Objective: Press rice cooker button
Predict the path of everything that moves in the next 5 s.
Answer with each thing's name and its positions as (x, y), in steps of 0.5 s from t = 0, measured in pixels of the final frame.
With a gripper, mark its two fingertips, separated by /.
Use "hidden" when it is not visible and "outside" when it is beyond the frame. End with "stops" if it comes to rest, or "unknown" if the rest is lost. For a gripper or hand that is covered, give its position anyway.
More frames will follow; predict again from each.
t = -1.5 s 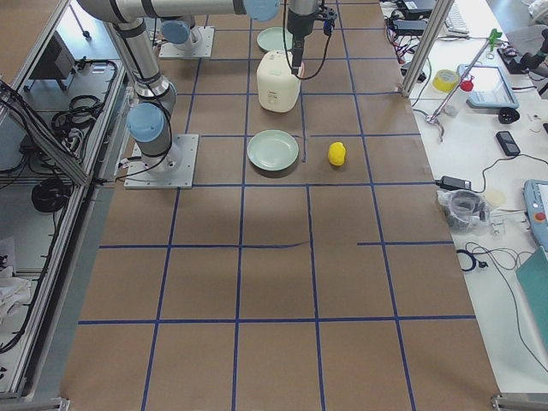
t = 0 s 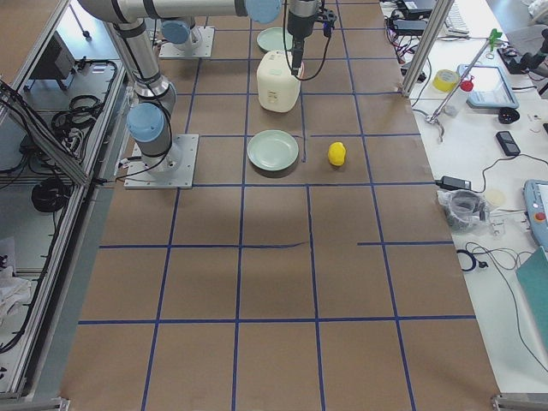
white rice cooker lid: (279, 65) (279, 65) (279, 65) (279, 65) (279, 65) (279, 64) (279, 57) (279, 49) (280, 43) (281, 37) (281, 37)
robot gripper: (295, 74)/(297, 74) (288, 70)/(291, 70) (281, 66)/(284, 66) (275, 63)/(277, 63) (274, 68)/(276, 68) (275, 72)/(277, 72) (282, 68)/(285, 68) (290, 64)/(293, 64) (297, 67)/(300, 67) (304, 74)/(307, 74) (303, 77)/(306, 77)

